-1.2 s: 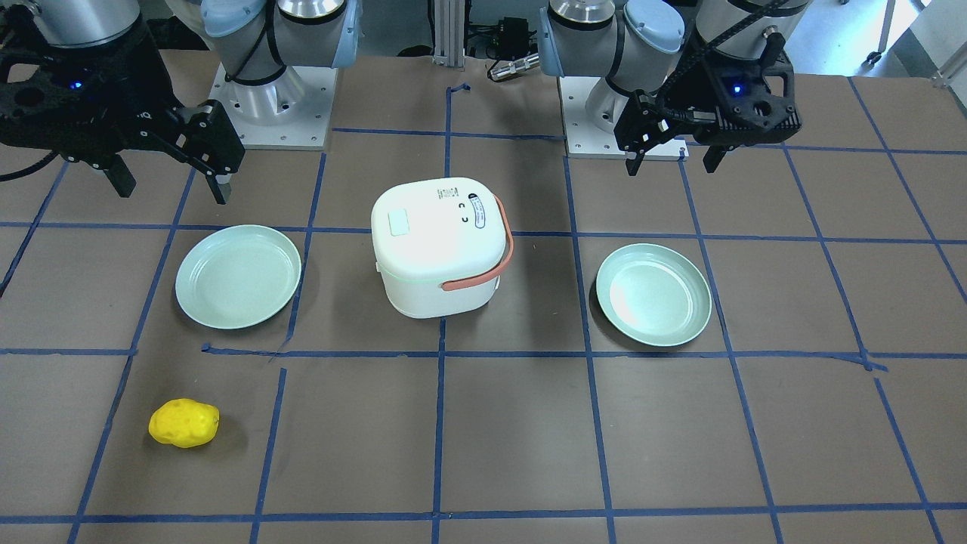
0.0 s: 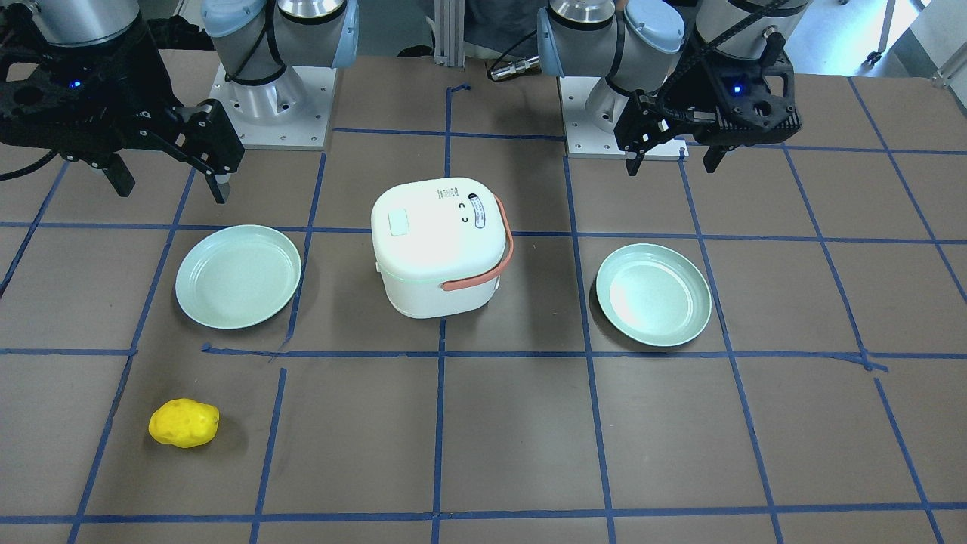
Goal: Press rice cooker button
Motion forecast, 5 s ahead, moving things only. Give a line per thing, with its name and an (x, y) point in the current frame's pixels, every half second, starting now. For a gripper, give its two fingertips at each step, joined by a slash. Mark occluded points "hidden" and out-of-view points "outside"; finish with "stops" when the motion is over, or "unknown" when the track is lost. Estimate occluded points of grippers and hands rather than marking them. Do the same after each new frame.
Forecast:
white rice cooker lid: (438, 225) (438, 225) (438, 225) (438, 225) (438, 225) (438, 225) (438, 225) (442, 217) (447, 206) (458, 194) (485, 182)
robot's right gripper: (220, 198)/(131, 190) (219, 197)/(134, 190) (236, 193)/(207, 192) (310, 186)/(310, 186) (366, 197)/(366, 197) (389, 214)/(389, 214) (396, 219)/(396, 219) (398, 221)/(398, 221) (397, 218)/(374, 217) (353, 198)/(277, 196) (276, 194)/(191, 193)

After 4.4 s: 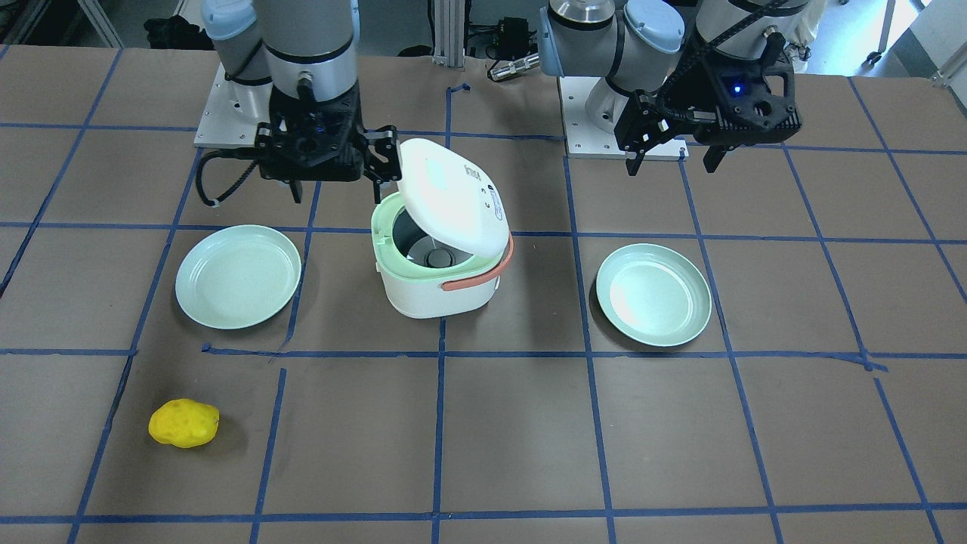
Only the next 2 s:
white rice cooker lid: (452, 196) (479, 185) (497, 177) stops
robot's right gripper: (371, 202)/(305, 200) (287, 193)/(203, 193) (259, 194)/(174, 193) (255, 195)/(170, 193) (246, 194)/(159, 189)

